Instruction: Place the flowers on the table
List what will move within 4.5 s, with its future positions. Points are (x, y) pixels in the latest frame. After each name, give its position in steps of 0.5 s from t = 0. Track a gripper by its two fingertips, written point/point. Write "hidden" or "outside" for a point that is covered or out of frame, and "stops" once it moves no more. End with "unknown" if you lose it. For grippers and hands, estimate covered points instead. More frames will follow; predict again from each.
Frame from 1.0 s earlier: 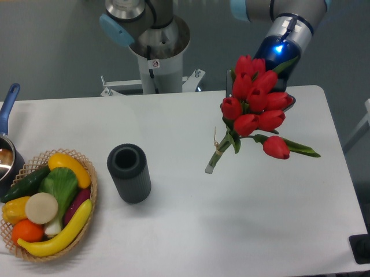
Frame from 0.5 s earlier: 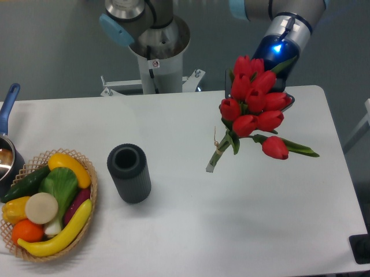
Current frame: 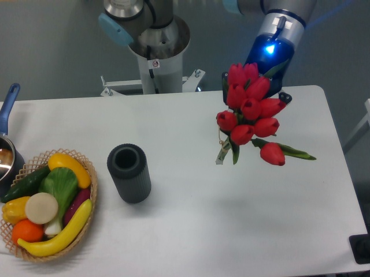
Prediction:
red tulip bouquet: (254, 114) (231, 144) (230, 168) (230, 182) (230, 188) (230, 195) stops
gripper: (246, 135)/(229, 129) (232, 155)/(217, 149) (235, 171)/(222, 166) (249, 176)/(238, 170) (245, 187)/(234, 181) (242, 194)/(230, 187) (244, 197)/(221, 181) (244, 187)/(217, 171) (267, 157)/(236, 139) (296, 98)/(270, 78)

